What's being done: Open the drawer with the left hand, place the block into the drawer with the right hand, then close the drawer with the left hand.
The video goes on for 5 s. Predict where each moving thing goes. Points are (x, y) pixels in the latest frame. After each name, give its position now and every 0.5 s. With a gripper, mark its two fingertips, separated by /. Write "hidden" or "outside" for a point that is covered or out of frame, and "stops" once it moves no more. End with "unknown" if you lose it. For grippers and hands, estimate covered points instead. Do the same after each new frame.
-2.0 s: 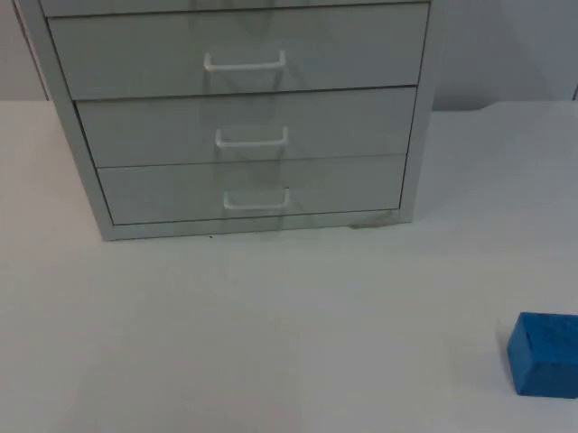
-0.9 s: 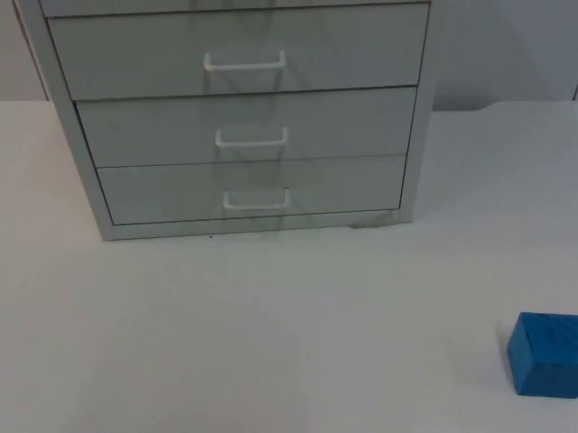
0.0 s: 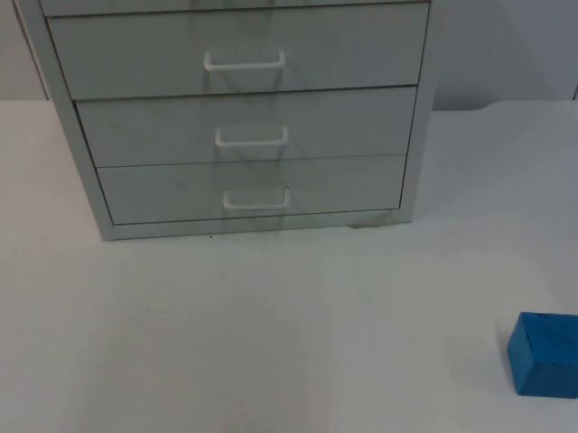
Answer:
grey drawer with white handle: (253, 189) (253, 189) (253, 189) (253, 189) (253, 189) (253, 189) (253, 189) (253, 189) (253, 192) (252, 197) (252, 208)
robot's left gripper: outside outside outside (141, 131)/(175, 157) (234, 204)/(257, 268) (252, 217)/(258, 276) (265, 214)/(266, 265) (257, 205)/(263, 253) (255, 216)/(259, 259) (258, 230)/(258, 234) (255, 266)/(255, 270)

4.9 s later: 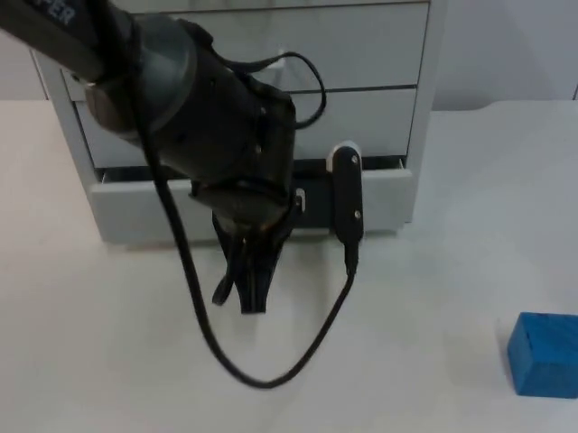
grey drawer with white handle: (252, 201) (250, 236) (249, 253) stops
robot's left gripper: (257, 252)/(257, 256) (252, 338)/(251, 343) (247, 374)/(247, 379) (234, 357)/outside (237, 334)/outside (236, 211)/(266, 285) outside/(28, 92) outside outside outside outside
robot's right gripper: outside outside outside outside outside outside outside outside outside outside (533, 324)/outside

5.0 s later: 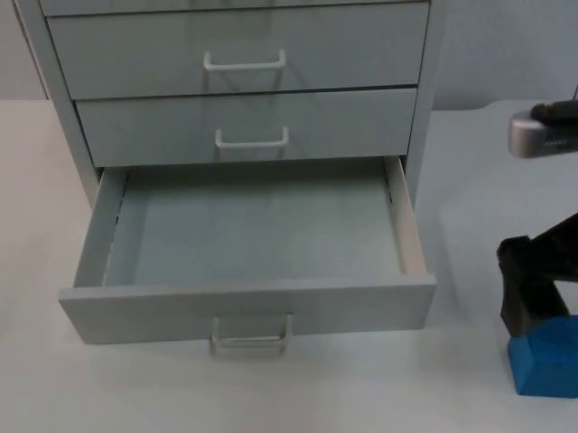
blue block: (548, 354) (548, 354) (552, 344) (552, 291) (471, 247) (391, 203) (347, 206) (327, 240) (319, 254) stops
robot's right gripper: (533, 324)/outside (511, 360)/outside (533, 357)/outside (574, 264)/outside outside (405, 162)/(458, 152) (304, 234)/(347, 223) (295, 267)/(349, 252) (329, 160)/(399, 142) (426, 202)/(505, 176) (505, 154)/outside

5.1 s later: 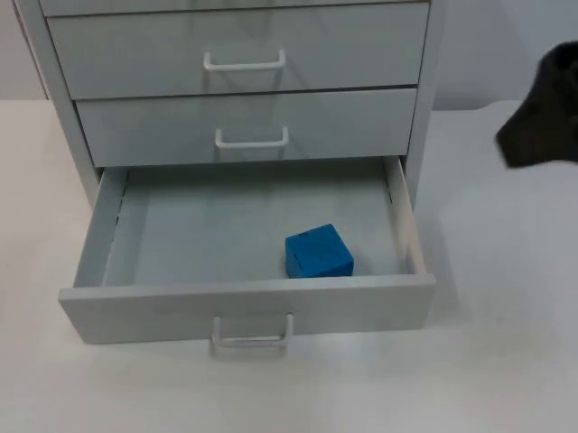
grey drawer with white handle: (249, 253) (249, 253) (249, 253) (249, 253) (249, 253) (249, 253) (249, 253) (249, 253) (249, 251) (250, 229) (252, 201)
blue block: (319, 254) (319, 254) (319, 254) (319, 254) (319, 254) (319, 254) hidden (319, 254) (319, 254) (318, 215) hidden
robot's left gripper: outside outside outside outside (35, 68)/(35, 68) (192, 238)/(192, 238) (245, 316)/(245, 316) (258, 338)/(258, 338) (263, 327)/(263, 327) (238, 280)/(238, 280) (231, 211)/(231, 211)
robot's right gripper: (531, 136)/outside outside outside outside outside outside outside outside outside outside outside

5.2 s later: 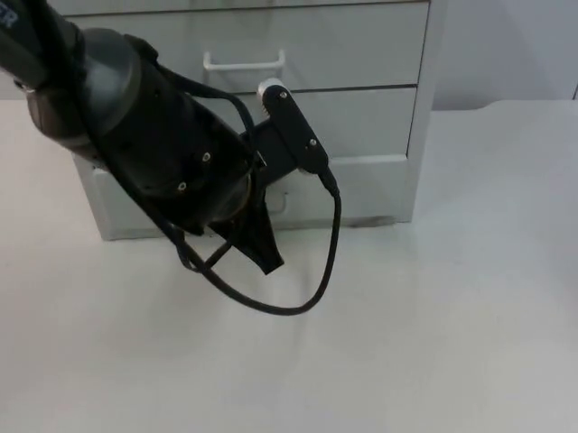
robot's left gripper: (235, 201)/(235, 201) (231, 193)/(231, 193) (245, 214)/(245, 214) (256, 148)/(256, 148) (103, 44)/(103, 44) outside outside outside outside outside outside

